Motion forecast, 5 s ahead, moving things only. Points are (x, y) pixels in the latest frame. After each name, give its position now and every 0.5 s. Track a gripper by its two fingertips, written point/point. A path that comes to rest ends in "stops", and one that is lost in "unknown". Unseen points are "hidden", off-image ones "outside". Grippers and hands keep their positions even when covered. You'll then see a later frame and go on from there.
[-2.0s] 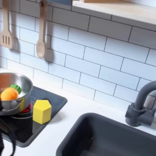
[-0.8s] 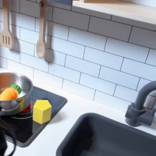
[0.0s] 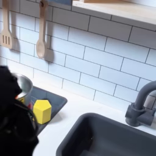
gripper: outside outside outside outside outside outside outside outside (85, 130)/(115, 143) (83, 128)/(112, 139) (99, 126)/(131, 137)

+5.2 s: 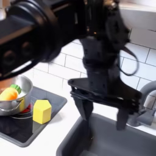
white cabinet door: (137, 16) (136, 13) (134, 10) (132, 8) (128, 6) (126, 6) stops
gripper: (96, 116)/(127, 125) (90, 98)/(117, 102) (93, 88)/(119, 90) (89, 83)/(112, 84) (90, 78)/(113, 79) (88, 81)/(111, 82) (70, 97)/(96, 99) (38, 128)/(67, 135) outside outside outside

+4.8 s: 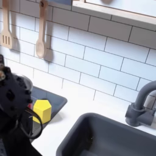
gripper: outside outside outside outside (7, 142)/(31, 151) (9, 125)/(31, 132) (11, 116)/(33, 122) (11, 114)/(33, 120) (11, 114)/(33, 120) (14, 102)/(34, 107) (20, 72)/(36, 75)

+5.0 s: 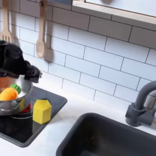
gripper: (20, 72)/(36, 75) (32, 53)/(35, 53) (40, 39)/(40, 39) (31, 29)/(31, 29) (30, 15)/(30, 15) (20, 8)/(20, 8) outside outside outside outside outside

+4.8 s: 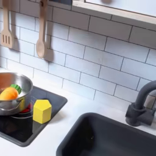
gripper: outside outside outside outside outside outside outside (20, 12)/(20, 12) (23, 38)/(23, 38) (24, 53)/(24, 53) (23, 64)/(23, 64)

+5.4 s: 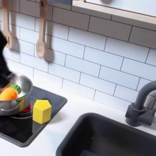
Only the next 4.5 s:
gripper: (7, 77)/(7, 77) outside outside (0, 79)/(18, 91) (15, 80)/(34, 90) (17, 82)/(36, 92) (18, 84)/(38, 91) (20, 76)/(39, 82) (21, 81)/(41, 87) (26, 88)/(46, 94)

